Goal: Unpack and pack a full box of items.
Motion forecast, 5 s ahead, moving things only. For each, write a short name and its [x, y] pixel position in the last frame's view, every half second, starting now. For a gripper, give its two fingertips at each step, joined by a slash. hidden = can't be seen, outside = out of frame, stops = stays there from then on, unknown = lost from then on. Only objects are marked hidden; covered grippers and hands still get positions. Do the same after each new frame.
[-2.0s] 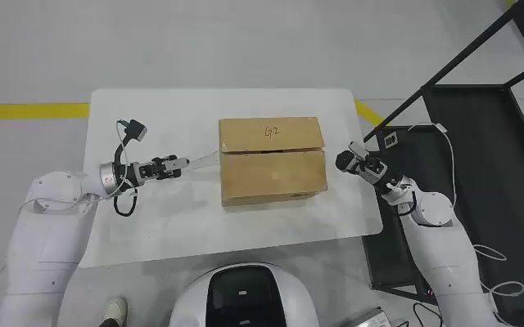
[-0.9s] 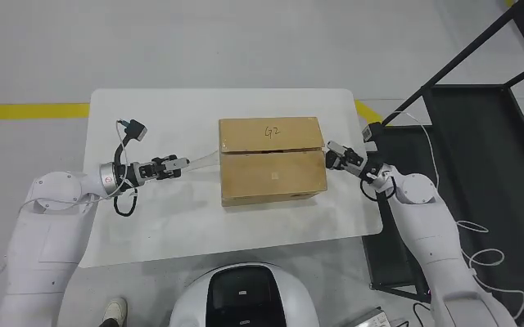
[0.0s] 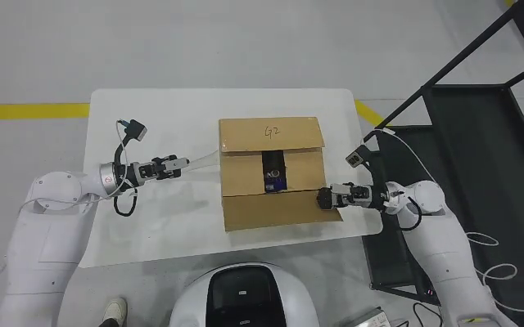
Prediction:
robot's left gripper: [184, 164]/[187, 162] [184, 164]/[187, 162] [184, 164]/[187, 162] [210, 167]/[211, 178] [238, 173]/[241, 167] [237, 172]/[241, 165] [240, 173]/[243, 153] [237, 139]/[234, 117] [237, 98]/[236, 70] [225, 100]/[247, 78] [215, 108]/[246, 95]
robot's right gripper: [334, 187]/[316, 198] [304, 214]/[303, 218] [306, 211]/[302, 216] [349, 175]/[326, 189] [361, 162]/[333, 179] stops

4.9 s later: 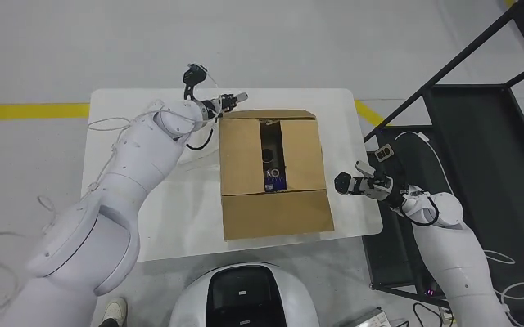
cardboard box: [273, 161] [273, 161] [273, 161] [270, 161] [258, 163] [246, 165] stops
metal tube: [268, 156] [268, 156] [268, 156] [266, 157] [255, 160] [244, 163] stops
robot's left gripper: [216, 109]/[248, 96] [213, 101]/[237, 89] [211, 134]/[223, 130] [176, 161]/[185, 158] [179, 169]/[187, 168] [182, 176]/[190, 176] [179, 183]/[181, 188] [174, 176]/[173, 180] [169, 167]/[174, 170] [171, 141]/[178, 135] [172, 135]/[173, 128]
robot's right gripper: [361, 162]/[333, 179] [360, 161]/[333, 179] [342, 131]/[328, 149] [330, 120]/[326, 139] [303, 127]/[303, 144] [312, 123]/[311, 136] [284, 156]/[285, 169] [279, 153]/[280, 168] [267, 156]/[272, 173] [232, 169]/[247, 182] [208, 163]/[217, 179]

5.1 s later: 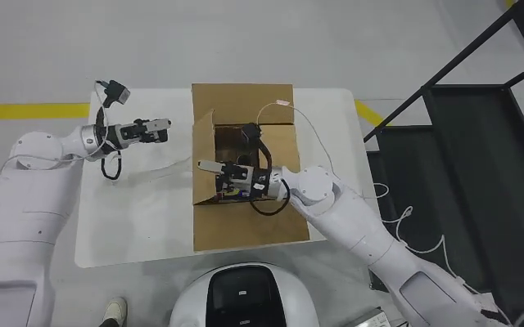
robot's left gripper: [171, 129]/[168, 123] [159, 122]/[140, 121] [167, 140]/[169, 128] [181, 154]/[192, 140] [182, 128]/[182, 122] [230, 139]/[247, 137] [241, 144]/[261, 137] [248, 147]/[268, 138] [258, 139]/[278, 125] [284, 136]/[299, 125] [287, 135]/[300, 131]
robot's right gripper: [201, 162]/[209, 179] [142, 186]/[168, 196] [186, 175]/[201, 187] [248, 168]/[248, 182] [258, 169]/[255, 182] [281, 157]/[272, 174] [289, 154]/[278, 171] [283, 162]/[274, 180] [267, 185]/[266, 200] [255, 196]/[260, 205] [301, 158]/[298, 174]

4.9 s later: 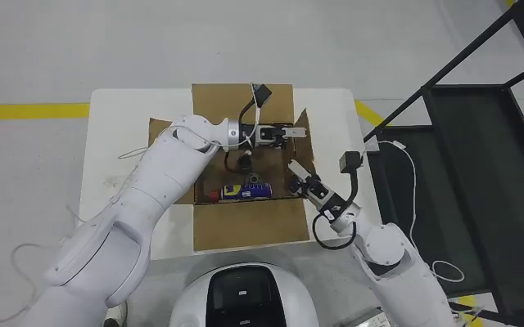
robot's left gripper: [291, 139]/[305, 132] [263, 126]/[273, 130] [205, 136]/[215, 148] [158, 152]/[158, 159] [127, 159]/[117, 164] [106, 158]/[84, 160] stops
robot's right gripper: [292, 162]/[290, 176] [329, 145]/[322, 166] [327, 145]/[323, 170] [299, 146]/[303, 170] [293, 134]/[303, 151] [234, 163]/[269, 159] [231, 163]/[266, 159] [232, 163]/[270, 157] [218, 172]/[258, 158] [215, 169]/[255, 156] [221, 163]/[250, 156]

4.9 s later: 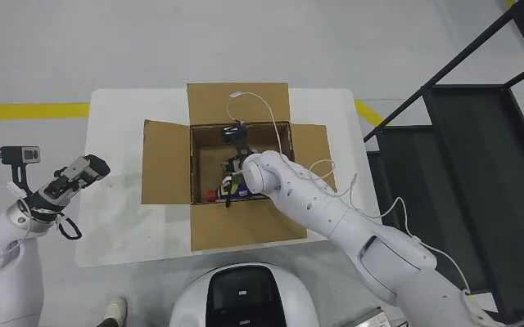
metal tube: hidden hidden [246, 160] [285, 148] [328, 142] [343, 148] [342, 153] [341, 155] stops
robot's right gripper: [218, 166]/[252, 156] [230, 159]/[242, 156] [236, 157]/[249, 153] [273, 139]/[287, 135] [331, 132]/[344, 133] [339, 140]/[351, 142] [337, 143]/[349, 146] [336, 147]/[346, 151] [332, 147]/[345, 152] [341, 134]/[377, 152] [302, 136]/[348, 139]

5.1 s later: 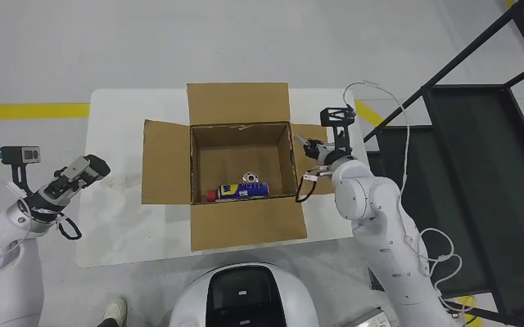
robot's right gripper: [292, 138]/[338, 137] [282, 140]/[329, 137] [282, 140]/[329, 137] [282, 140]/[329, 137] [282, 140]/[329, 137] [243, 161]/[289, 154] [236, 165]/[281, 159] [219, 181]/[259, 166] [227, 176]/[259, 169] [232, 177]/[261, 170] [236, 179]/[255, 174]

